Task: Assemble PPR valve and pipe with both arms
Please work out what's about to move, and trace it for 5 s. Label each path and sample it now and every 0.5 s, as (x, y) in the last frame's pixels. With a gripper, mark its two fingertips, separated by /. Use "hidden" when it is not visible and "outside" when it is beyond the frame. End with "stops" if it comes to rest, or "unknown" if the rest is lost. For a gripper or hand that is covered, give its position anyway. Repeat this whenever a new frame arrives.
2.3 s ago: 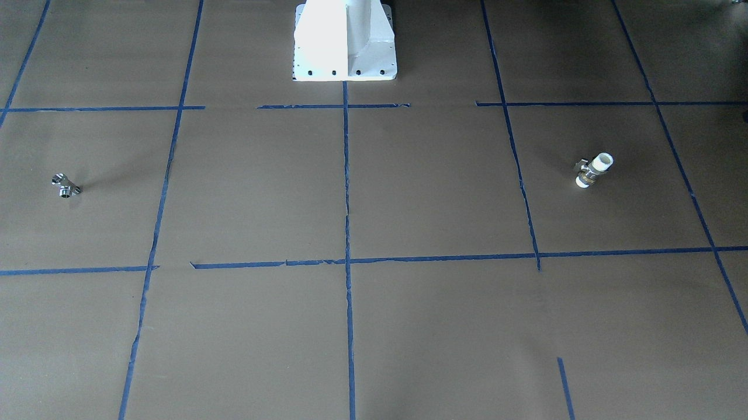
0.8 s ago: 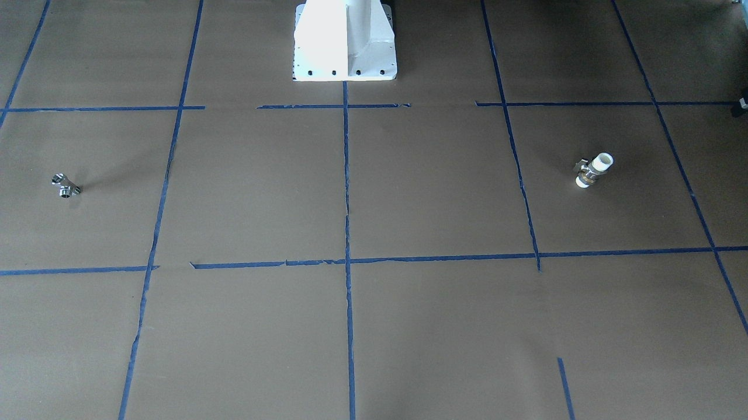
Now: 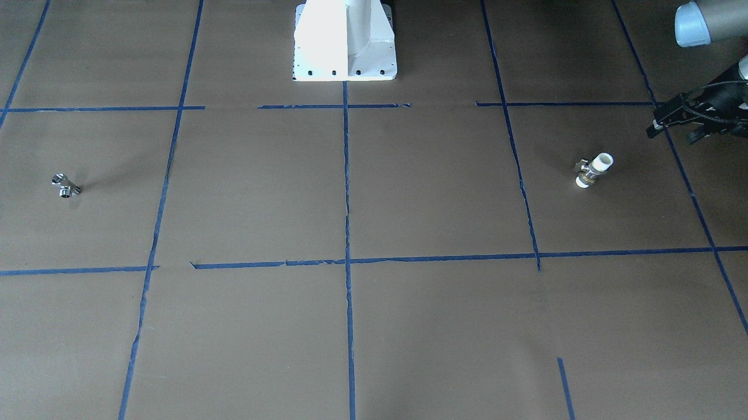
white and brass PPR valve: (593, 170) (593, 170) (593, 170) (593, 170) (574, 169) (547, 168) (519, 167) (412, 159) (366, 159) (350, 162) (340, 165)
robot's left gripper: (686, 141)/(649, 135) (650, 153)/(612, 148) (624, 159)/(586, 155) (617, 160)/(584, 157) (605, 161)/(590, 159) (593, 160)/(579, 158) (532, 156)/(516, 153) (413, 139)/(397, 137) (361, 153)/(346, 153) (353, 156)/(337, 155) (350, 155)/(335, 154)

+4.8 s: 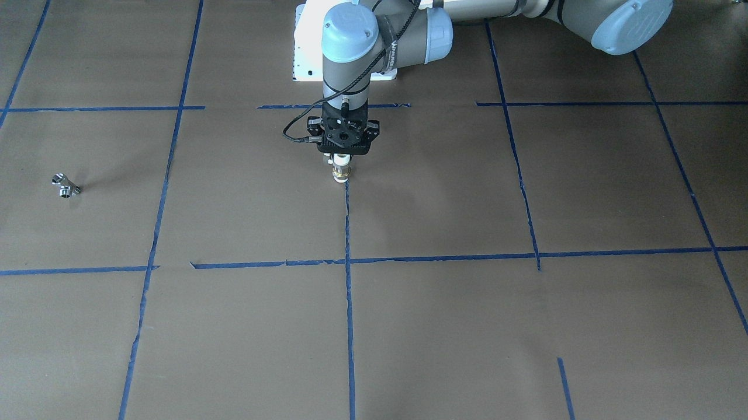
chrome pipe fitting: (65, 186) (65, 186) (65, 186) (65, 186) (65, 186) (65, 186) (65, 186) (106, 182) (147, 178) (271, 159) (335, 142)
robot's left gripper: (350, 155)/(335, 154) (350, 155)/(333, 154) (354, 151)/(323, 149) (355, 137)/(316, 132) (370, 128)/(330, 123) (371, 128)/(332, 122) (374, 125)/(334, 118) (379, 122)/(340, 116) (394, 121)/(356, 115) (427, 114)/(390, 109) (449, 115)/(413, 112)
robot's right gripper: outside outside outside outside (56, 167)/(16, 172) (82, 177)/(41, 181) (83, 182)/(55, 185) (87, 180)/(74, 182) (158, 174)/(146, 176) (281, 155)/(269, 156) (346, 140)/(333, 139)

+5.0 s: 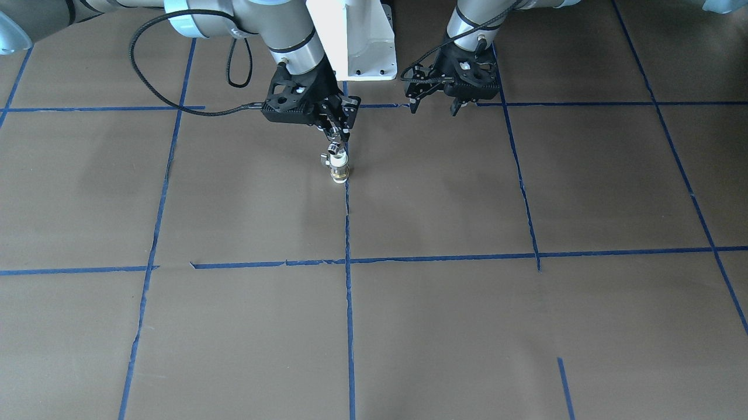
robot's left gripper: (449, 115)/(413, 112) (452, 116)/(416, 114) (452, 116)/(415, 114) (452, 115)/(415, 113) (451, 115)/(415, 113) (451, 115)/(415, 113) (452, 115)/(415, 113) (477, 114)/(440, 111) (547, 110)/(505, 106) (631, 102)/(587, 93) (739, 101)/(694, 89)
robot's right gripper: (346, 140)/(333, 139) (351, 146)/(339, 144) (347, 146)/(335, 144) (345, 146)/(333, 144) (346, 145)/(334, 143) (352, 146)/(329, 143) (354, 140)/(317, 135) (274, 138)/(232, 134) (104, 146)/(53, 146) outside outside

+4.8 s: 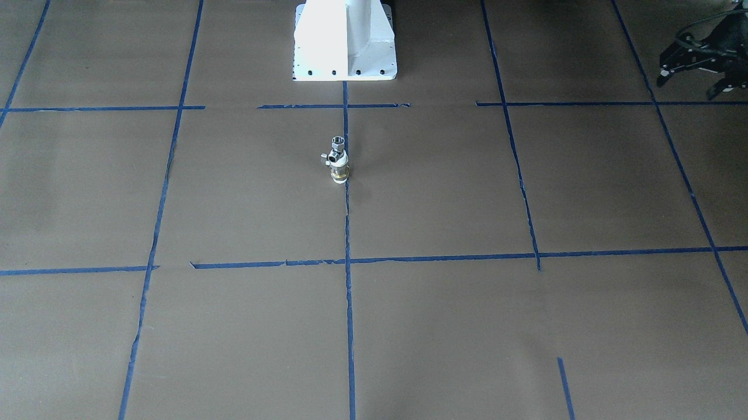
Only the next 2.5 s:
robot's left gripper: (702, 98)/(656, 86) outside/(734, 97) outside/(743, 101) outside/(747, 106) outside outside

